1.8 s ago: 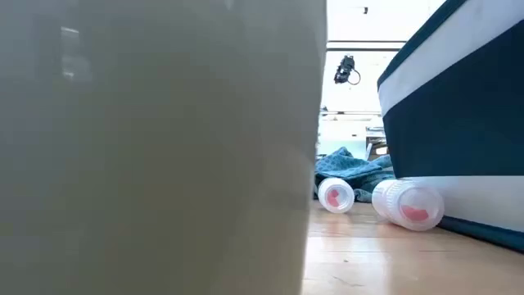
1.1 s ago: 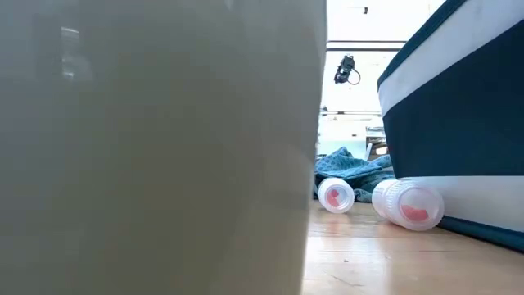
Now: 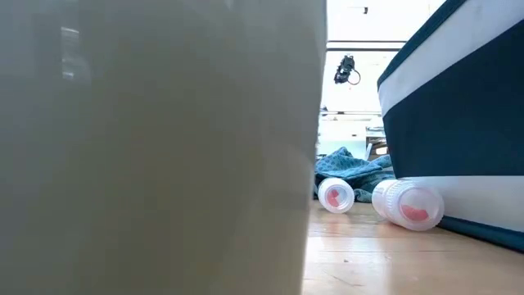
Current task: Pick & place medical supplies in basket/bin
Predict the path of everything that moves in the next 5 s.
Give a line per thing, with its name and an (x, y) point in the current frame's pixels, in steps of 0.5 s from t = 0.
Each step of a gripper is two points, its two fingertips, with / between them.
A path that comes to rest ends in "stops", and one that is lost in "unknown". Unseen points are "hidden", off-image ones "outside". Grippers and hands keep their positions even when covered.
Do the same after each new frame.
navy and white striped fabric basket: (473, 127) (473, 127) (473, 127) (473, 127) (473, 127) (473, 127) (473, 127) (473, 127) (473, 127) (473, 127) (485, 130)
black robot gripper: outside outside outside outside outside outside outside outside (371, 98)/(353, 105) (322, 129)/(303, 130) (340, 152)/(313, 149)

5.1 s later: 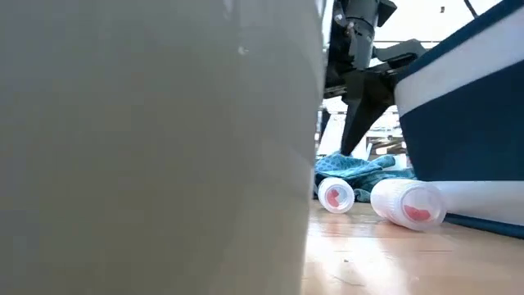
clear pill bottle with white cap: (335, 195) (335, 195) (335, 195) (335, 195) (335, 195) (351, 196) (363, 196) (364, 196) stops
navy and white striped fabric basket: (488, 131) (521, 135) (500, 133) (492, 131) (484, 130) (491, 130) (497, 131) stops
black robot gripper: (345, 155)/(317, 152) (380, 175)/(341, 172) (343, 155)/(314, 148) (331, 162)/(303, 155) (319, 169)/(291, 162) (331, 177)/(297, 172) (350, 162)/(313, 162) (350, 155)/(325, 156) (339, 166)/(334, 162) (350, 178)/(339, 175) (357, 185)/(342, 181)

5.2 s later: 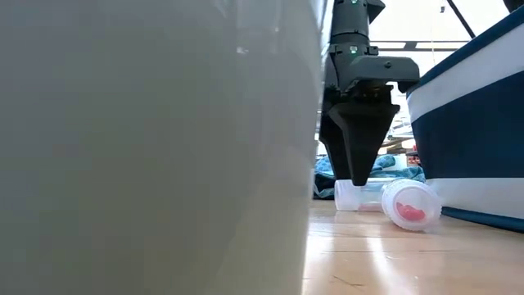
black robot gripper: (359, 185)/(342, 182) (365, 207)/(347, 199) (330, 165)/(318, 163) (283, 95)/(275, 100) (250, 58)/(242, 65) (250, 72)/(242, 79) (249, 73)/(241, 80) (248, 74)/(241, 80) (248, 74)/(241, 80) (251, 75)/(243, 82) (257, 79)/(248, 85)

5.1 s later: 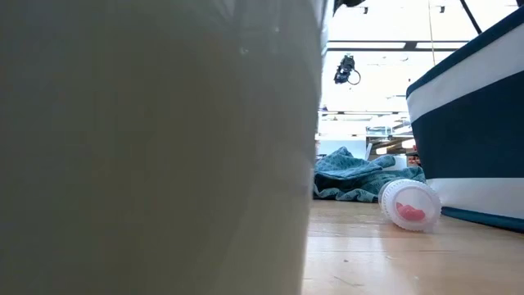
black robot gripper: (258, 80)/(249, 85) (269, 92)/(258, 96) (280, 104)/(268, 107) (284, 107)/(270, 110) (283, 105)/(269, 109) (286, 104)/(269, 109) (289, 102)/(271, 108) (297, 106)/(277, 111) (309, 118)/(286, 122) (320, 129)/(296, 133) (387, 138)/(338, 140)

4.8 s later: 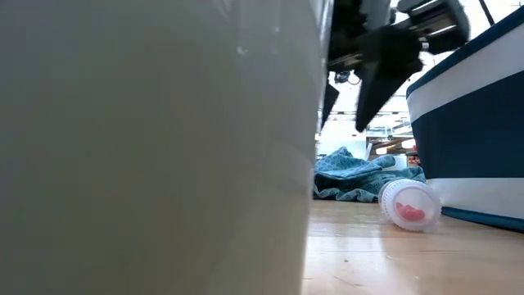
clear pill bottle with white cap: (409, 205) (409, 205) (409, 205) (409, 205) (396, 204) (335, 204) (323, 204) (325, 203) stops
navy and white striped fabric basket: (496, 131) (506, 134) (511, 135) (500, 132) (467, 129) (446, 125) (449, 125) (457, 126) (479, 125) (499, 125) (502, 125)
black robot gripper: (359, 132)/(320, 130) (428, 148)/(365, 154) (444, 156)/(372, 164) (401, 145)/(337, 151) (324, 114)/(276, 121) (287, 90)/(242, 98) (293, 95)/(246, 101) (305, 106)/(256, 110) (319, 132)/(264, 128) (324, 116)/(263, 114) (332, 118)/(272, 115)

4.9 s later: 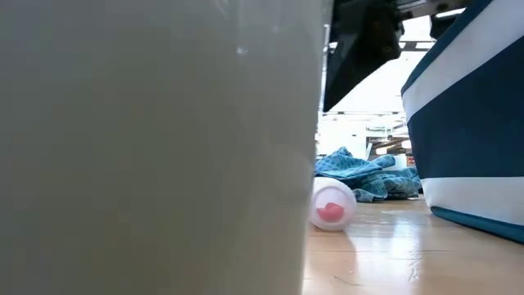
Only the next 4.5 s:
clear pill bottle with white cap: (328, 203) (328, 203) (329, 203) (331, 204) (332, 204) (331, 204) (319, 204) (311, 203) stops
navy and white striped fabric basket: (499, 125) (513, 125) (515, 123) (508, 121) (511, 122) (516, 123) stops
black robot gripper: (324, 111)/(263, 109) (363, 143)/(307, 138) (347, 120)/(294, 115) (297, 112)/(246, 105) (308, 148)/(251, 141) (338, 175)/(272, 171) (348, 196)/(279, 193) (346, 199)/(279, 197) (345, 194)/(281, 193) (344, 189)/(282, 189)

